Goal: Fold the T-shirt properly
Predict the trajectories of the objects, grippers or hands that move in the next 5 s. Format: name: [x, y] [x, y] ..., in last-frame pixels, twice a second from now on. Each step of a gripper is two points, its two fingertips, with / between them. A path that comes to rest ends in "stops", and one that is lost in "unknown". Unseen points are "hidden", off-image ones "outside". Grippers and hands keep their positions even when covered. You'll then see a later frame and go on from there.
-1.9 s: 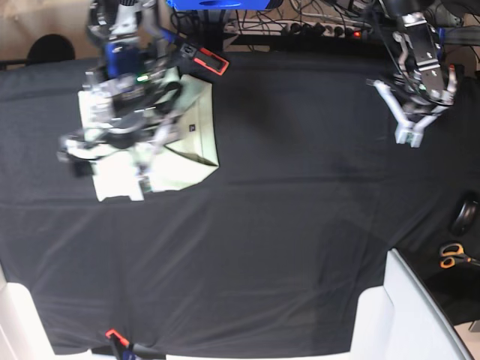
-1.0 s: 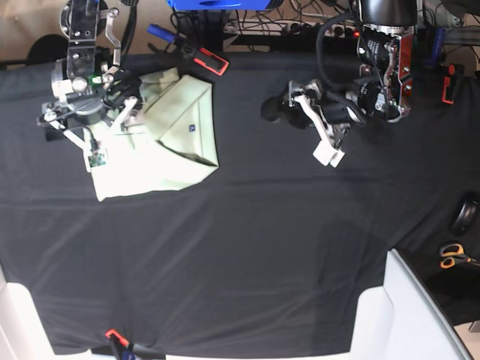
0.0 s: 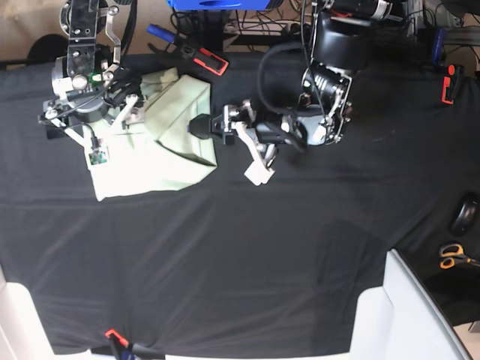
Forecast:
pale green folded T-shirt: [149, 137] [147, 137] [142, 138] [142, 139] [153, 142] [200, 153] [244, 166] [246, 183] [240, 186] [235, 186] [231, 189]
robot's left gripper: [217, 121]/[196, 120] [193, 122]/[170, 115] [170, 123]/[147, 114] [165, 119]/[160, 117] [193, 136]/[189, 133] [235, 155]/[231, 153] [262, 182]/[262, 176] [266, 209]/[266, 203] [249, 209]/[249, 203] [258, 206]/[258, 200] [224, 216]/[223, 210]
robot's right gripper: [123, 122]/[78, 129] [124, 121]/[78, 128] [124, 121]/[79, 128] [124, 122]/[79, 130] [122, 123]/[77, 129] [116, 126]/[70, 132] [102, 131]/[57, 133] [97, 128]/[53, 130] [97, 128]/[53, 130] [98, 128]/[53, 130] [102, 129]/[57, 131]

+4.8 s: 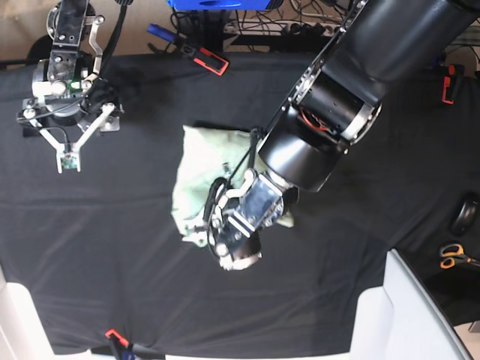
pale green folded T-shirt: [231, 186] [230, 192] [229, 199] [228, 210] [227, 224] stops
robot's left gripper: [244, 203]/[243, 197] [232, 211]/[230, 205] [244, 221]/[244, 215] [246, 236]/[245, 229] [240, 264]/[240, 216] [240, 271]/[227, 226] [279, 211]/[279, 211] [296, 190]/[296, 190] [332, 86]/[332, 85] [325, 9]/[325, 9] outside
robot's right gripper: [98, 128]/[53, 130] [102, 129]/[57, 131] [102, 129]/[57, 130] [103, 126]/[59, 127] [105, 124]/[61, 125] [107, 133]/[63, 135] [119, 126]/[99, 132] [106, 135]/[105, 135] [65, 73]/[64, 73] outside outside

